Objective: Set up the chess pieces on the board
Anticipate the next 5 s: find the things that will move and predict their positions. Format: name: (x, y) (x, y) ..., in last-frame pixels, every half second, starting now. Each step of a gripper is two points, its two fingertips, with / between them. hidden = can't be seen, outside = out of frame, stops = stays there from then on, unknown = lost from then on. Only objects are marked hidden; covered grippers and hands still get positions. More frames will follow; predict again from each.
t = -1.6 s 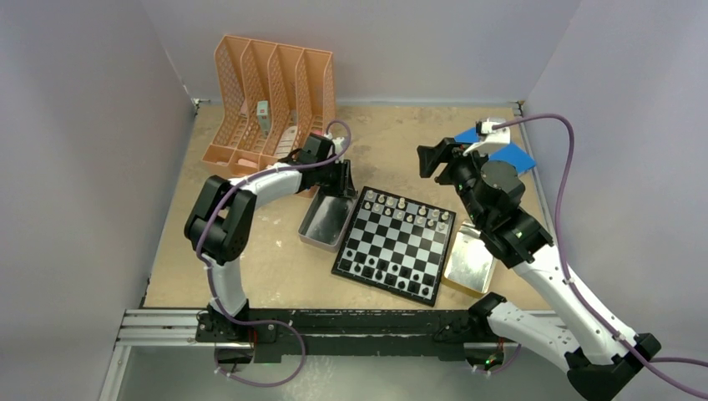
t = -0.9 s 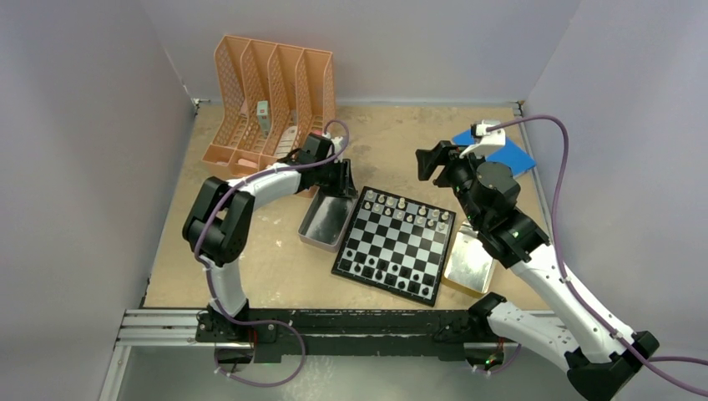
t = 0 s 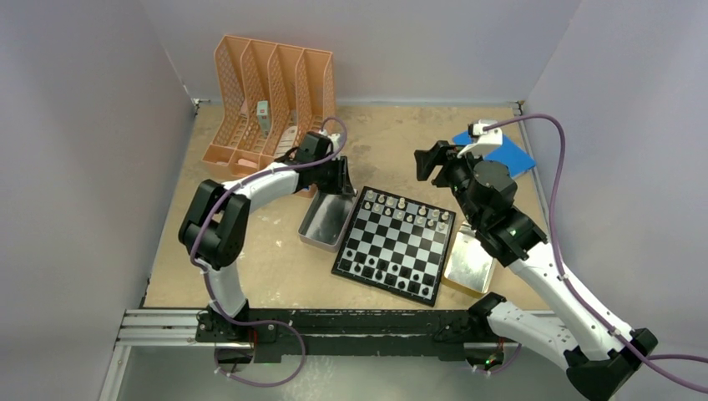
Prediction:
robot's right gripper: (418, 150)/(444, 150) (417, 150)/(443, 150) (414, 151)/(441, 151) (414, 151)/(440, 151) (412, 148)/(438, 148) (414, 133)/(441, 133) (420, 129)/(449, 131) (418, 127)/(447, 129) (413, 126)/(442, 128) (414, 122)/(443, 124) (404, 134)/(430, 133)

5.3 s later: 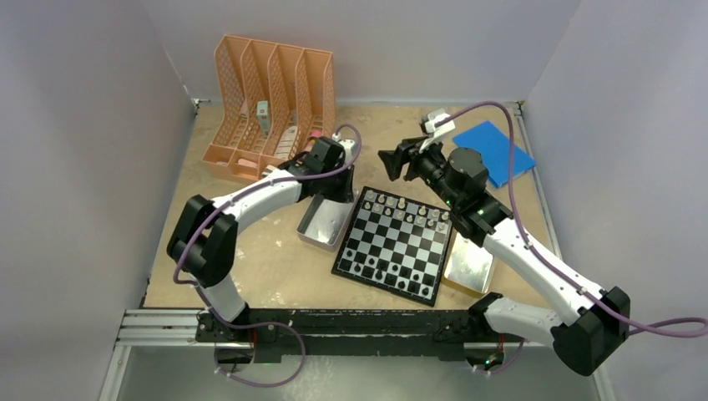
white chess piece: hidden hidden hidden (358, 213) (357, 208) (353, 198) (349, 179) (354, 175) (358, 175) (363, 179) hidden
robot's left gripper: (349, 198)/(352, 199) (355, 199)/(358, 200) (360, 208)/(362, 209) (359, 211)/(361, 212) (357, 207)/(359, 208) (351, 194)/(356, 196) (339, 166)/(348, 172) (348, 171)/(355, 174) (353, 171)/(355, 171) (356, 172)/(357, 172) (372, 173)/(374, 174)
robot's right gripper: (380, 151)/(401, 140) (371, 192)/(382, 167) (358, 221)/(360, 196) (359, 208)/(359, 203) (354, 211)/(356, 199) (352, 206)/(353, 203) (350, 182)/(352, 179) (351, 177)/(354, 175) (350, 179)/(353, 177) (349, 183)/(358, 177) (390, 179)/(420, 166)

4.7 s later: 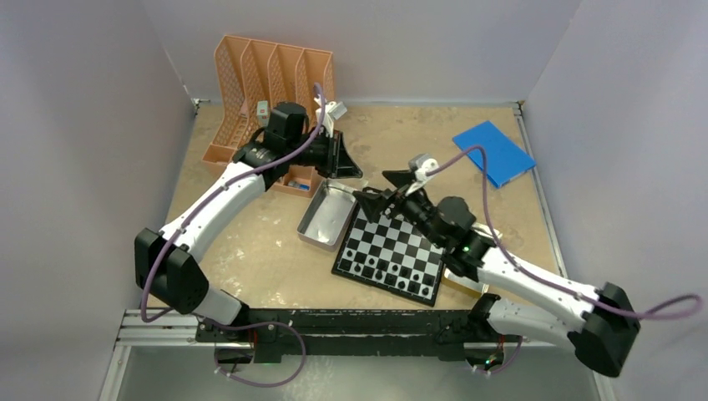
white chess piece: (366, 182) hidden hidden hidden hidden hidden hidden hidden (413, 207) (413, 207) hidden
robot's left gripper: (360, 173)/(362, 173) (387, 172)/(389, 173) (414, 180)/(416, 181) (419, 189)/(421, 191) (419, 195)/(421, 196) (417, 199)/(419, 201) (416, 203)/(417, 204) (415, 198)/(421, 204) (419, 186)/(430, 196) (364, 155)/(384, 162) (323, 185)/(343, 195)
robot's right gripper: (354, 190)/(380, 172) (418, 170)/(449, 161) (446, 174)/(475, 169) (452, 176)/(482, 171) (456, 175)/(486, 172) (456, 175)/(486, 171) (456, 176)/(487, 172) (456, 176)/(486, 172) (449, 177)/(479, 174) (408, 190)/(437, 187) (385, 195)/(414, 197)

